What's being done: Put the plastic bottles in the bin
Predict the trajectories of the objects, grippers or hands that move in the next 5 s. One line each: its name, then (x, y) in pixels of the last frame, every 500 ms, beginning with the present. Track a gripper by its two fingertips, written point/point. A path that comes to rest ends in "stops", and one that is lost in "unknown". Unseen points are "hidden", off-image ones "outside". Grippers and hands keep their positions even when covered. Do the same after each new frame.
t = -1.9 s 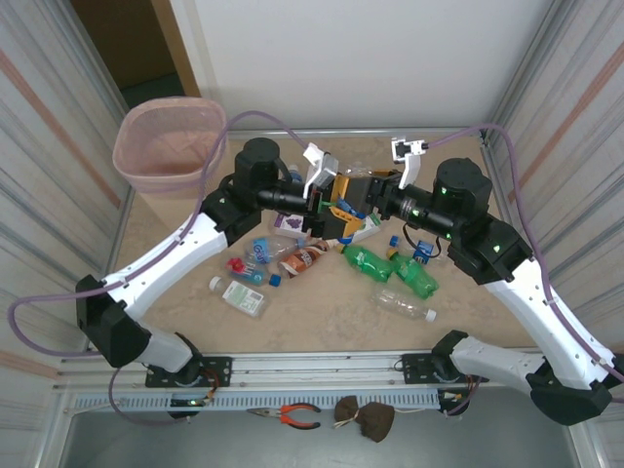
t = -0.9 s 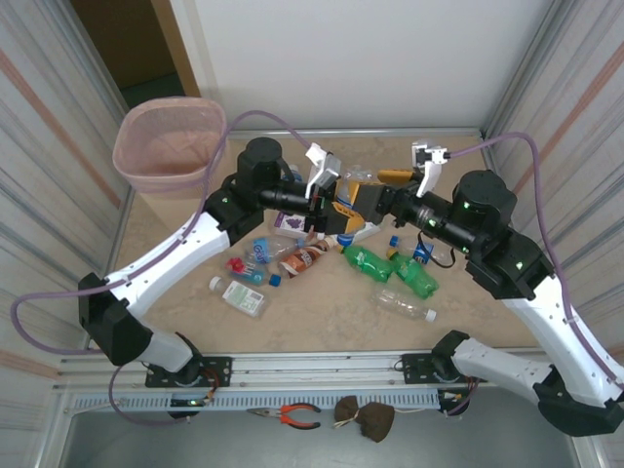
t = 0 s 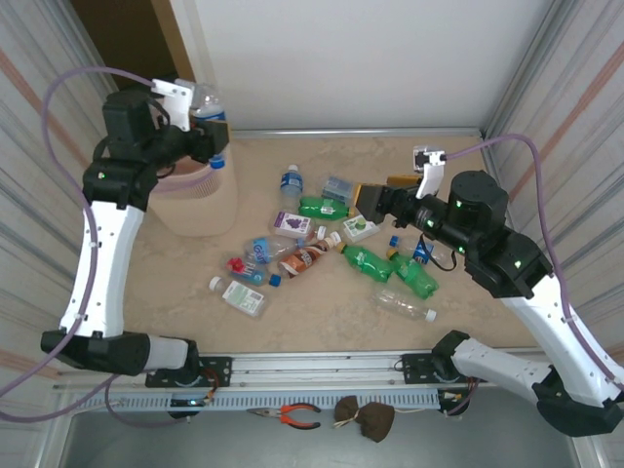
clear water bottle with blue label and blue cap: (210, 123) (185, 128) (183, 149) hidden hidden hidden hidden hidden hidden hidden hidden
robot's left gripper: (211, 120)/(228, 126) (179, 126)/(197, 129) (184, 158)/(200, 159) (197, 190)/(212, 190) (195, 191)/(214, 191) (193, 185)/(215, 185) (190, 163)/(213, 164) (179, 144)/(202, 147) (174, 134)/(195, 139) stops
robot's right gripper: (359, 186)/(389, 180) (356, 186)/(386, 180) (356, 186)/(386, 180) (354, 188)/(385, 182) (357, 186)/(387, 181) (356, 187)/(386, 183) (354, 194)/(387, 193) (362, 222)/(396, 218) (372, 266)/(402, 257) (362, 296)/(388, 278) (368, 305)/(398, 290)

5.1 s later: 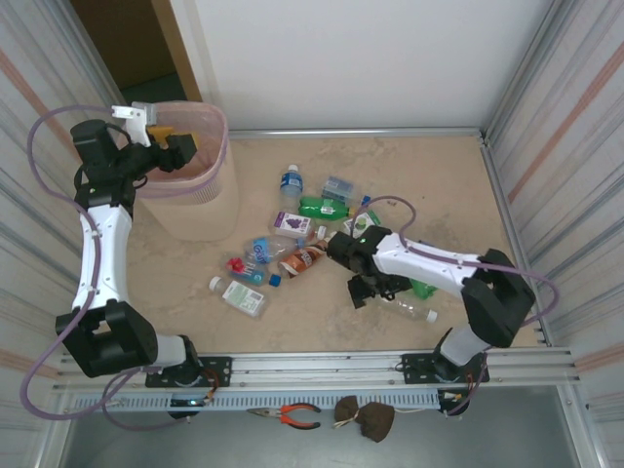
unlabelled clear bottle with white cap: (403, 304) (403, 304) (403, 304) (401, 303) (400, 306) (409, 279) (393, 234) (370, 210) (352, 209) (341, 214) (329, 204)
robot's left gripper: (174, 131)/(195, 136) (173, 129)/(195, 134) (173, 129)/(195, 134) (175, 129)/(195, 133) (178, 130)/(197, 134) (212, 134)/(229, 144) (270, 150)/(284, 168) (313, 176)/(320, 201) (340, 201)/(336, 231) (349, 221)/(340, 242) (341, 214)/(335, 234)
robot's right gripper: (367, 300)/(399, 288) (392, 277)/(412, 304) (401, 287)/(405, 323) (407, 294)/(406, 323) (413, 302)/(412, 324) (419, 265)/(424, 287) (396, 206)/(413, 215) (360, 195)/(376, 184) (334, 206)/(347, 187) (326, 212)/(336, 191) (328, 217)/(348, 179)

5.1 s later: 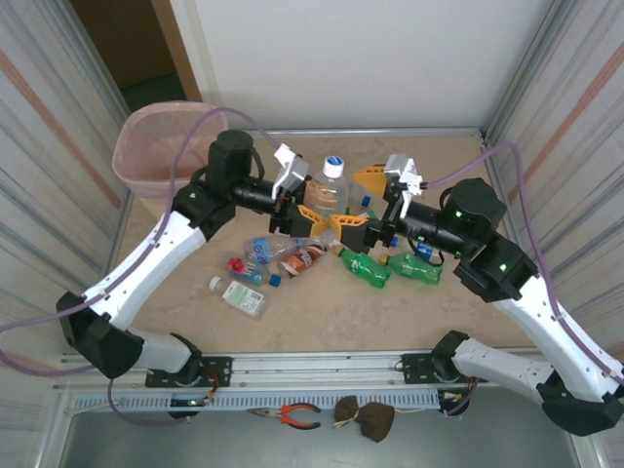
unlabelled clear bottle with white cap: (327, 201) (231, 127) (191, 130) (195, 149) (199, 163) hidden hidden hidden hidden hidden hidden
robot's left gripper: (334, 206)/(329, 225) (237, 133)/(251, 144) (188, 142)/(204, 143) (202, 167)/(215, 166) (207, 185)/(222, 183) (204, 182)/(224, 181) (194, 165)/(215, 165) (184, 153)/(206, 153) (178, 149)/(198, 148) stops
robot's right gripper: (333, 215)/(355, 178) (347, 208)/(374, 173) (344, 208)/(371, 174) (344, 207)/(372, 173) (342, 205)/(371, 173) (334, 207)/(364, 178) (290, 241)/(314, 211) (257, 290)/(276, 260) (248, 309)/(264, 281) (249, 314)/(266, 286) (254, 311)/(267, 291)

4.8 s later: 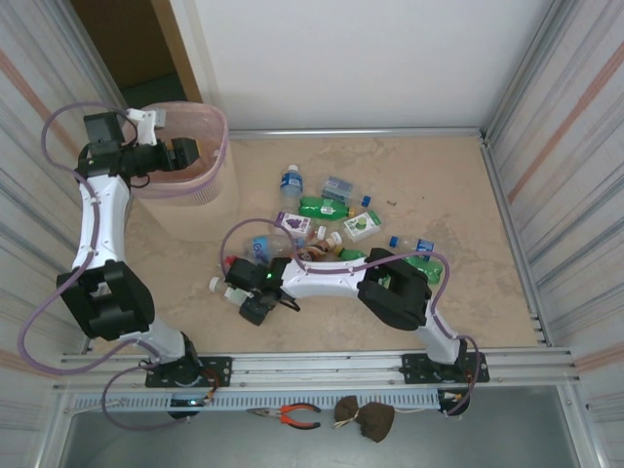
square clear bottle with white label: (240, 296) (242, 297) (256, 262) (304, 194) (329, 159) (339, 149) (339, 148) (337, 148) (334, 147) (315, 140) (287, 129)
robot's left gripper: (180, 148)/(199, 148) (178, 144)/(198, 143) (182, 122)/(202, 123) (241, 124)/(260, 131) (312, 149)/(330, 163) (322, 147)/(341, 161) (319, 149)/(340, 162) (316, 150)/(339, 162) (330, 161)/(349, 172) (333, 162)/(344, 168) (318, 157)/(328, 162)
robot's right gripper: (254, 312)/(268, 290) (258, 313)/(270, 293) (266, 286)/(282, 268) (312, 214)/(335, 203) (325, 185)/(350, 176) (330, 179)/(356, 171) (329, 179)/(355, 170) (327, 179)/(353, 170) (323, 180)/(349, 170) (324, 180)/(349, 170) (319, 188)/(353, 171)

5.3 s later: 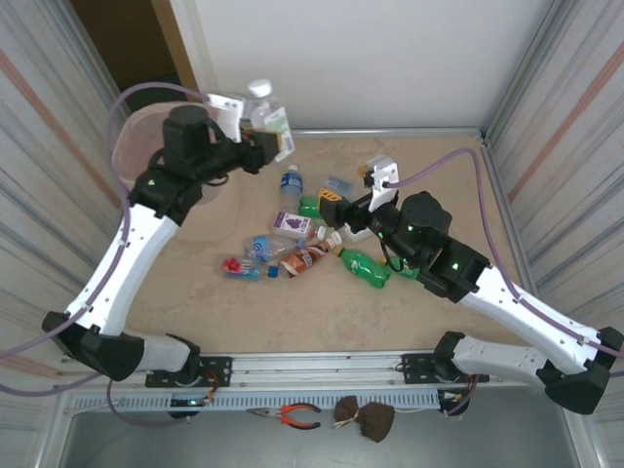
square clear bottle with white label: (270, 122) (183, 100) (166, 128) hidden hidden hidden hidden (192, 175) stops
robot's left gripper: (269, 135)/(280, 138) (181, 114)/(194, 116) (162, 144)/(175, 147) (161, 173)/(174, 176) (177, 197)/(193, 200) (178, 184)/(200, 186) (175, 162)/(199, 164) (195, 143)/(219, 147) (225, 173)/(250, 172) (221, 237)/(241, 224) (223, 266)/(239, 246)
robot's right gripper: (324, 189)/(359, 171) (327, 190)/(362, 172) (327, 192)/(362, 173) (332, 188)/(367, 171) (331, 191)/(366, 174) (332, 193)/(367, 175) (351, 189)/(386, 177) (353, 190)/(388, 179) (357, 190)/(392, 179) (362, 192)/(397, 181) (362, 194)/(396, 185)

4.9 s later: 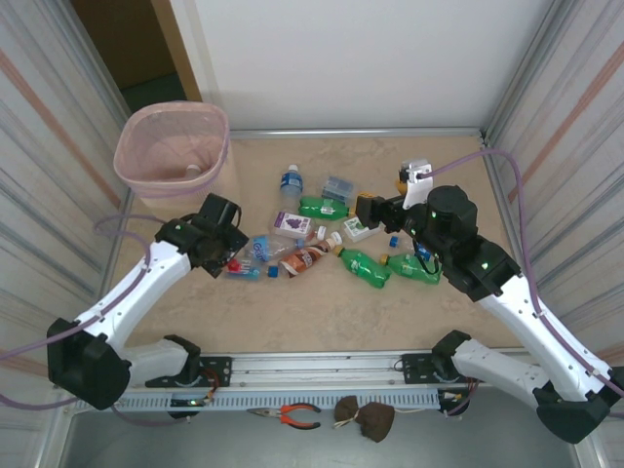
small bottle with red flower label and blue cap: (248, 268) (248, 268) (247, 270) (247, 273) (244, 269) (234, 241) (219, 200) (202, 156) (189, 121) hidden hidden
robot's left gripper: (222, 263)/(240, 243) (231, 278)/(246, 253) (239, 282)/(248, 257) (240, 283)/(248, 260) (238, 277)/(242, 259) (226, 250)/(232, 234) (213, 188)/(223, 179) (186, 122)/(202, 120) (177, 122)/(193, 124) (194, 158)/(207, 160) (201, 176)/(213, 177)

